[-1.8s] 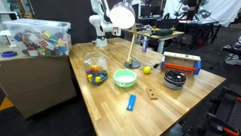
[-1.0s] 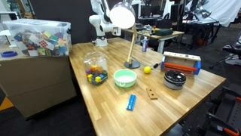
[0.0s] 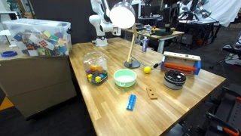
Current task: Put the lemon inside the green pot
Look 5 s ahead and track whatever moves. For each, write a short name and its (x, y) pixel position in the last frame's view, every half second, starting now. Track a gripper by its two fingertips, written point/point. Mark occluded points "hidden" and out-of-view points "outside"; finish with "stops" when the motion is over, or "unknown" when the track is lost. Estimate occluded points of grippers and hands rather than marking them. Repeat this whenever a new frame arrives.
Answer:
black robot gripper: (166, 32)/(170, 31) (162, 33)/(169, 32) (158, 34)/(168, 33) (154, 37)/(165, 35) (149, 43)/(159, 40) (145, 48)/(155, 45) (144, 49)/(155, 47) (143, 50)/(154, 49) (142, 49)/(154, 49) (141, 50)/(153, 51) (140, 52)/(153, 53)

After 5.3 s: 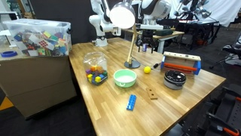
yellow lemon: (147, 70) (147, 70) (147, 70) (147, 70) (147, 70) (147, 70) (147, 68) (147, 66) (145, 65) (143, 65) (139, 66)
black robot gripper: (139, 52)/(152, 53) (139, 54)/(152, 55) (140, 60)/(153, 61) (141, 64)/(153, 65) (142, 67)/(154, 68) (143, 70)/(154, 71) (143, 68)/(153, 69) (143, 66)/(151, 67) (141, 66)/(149, 66) (139, 65)/(147, 66) (134, 66)/(143, 67)

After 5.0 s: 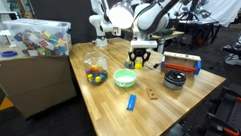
yellow lemon: (139, 66) (137, 67) (136, 67) (134, 67) (130, 68) (129, 71) (128, 73) (128, 79) (124, 79) stops
desk lamp with wooden arm: (127, 32) (126, 32) (126, 32) (126, 32) (126, 32) (126, 32) (126, 32) (126, 32) (127, 32) (130, 32) (132, 32)
black robot gripper: (134, 66)/(143, 67) (132, 69)/(141, 68) (132, 69)/(141, 68) (130, 69)/(139, 68) (126, 70)/(135, 68) (125, 73)/(133, 70) (125, 76)/(133, 73) (124, 76)/(133, 72) (120, 71)/(134, 66) (128, 70)/(141, 66) (142, 70)/(156, 66)

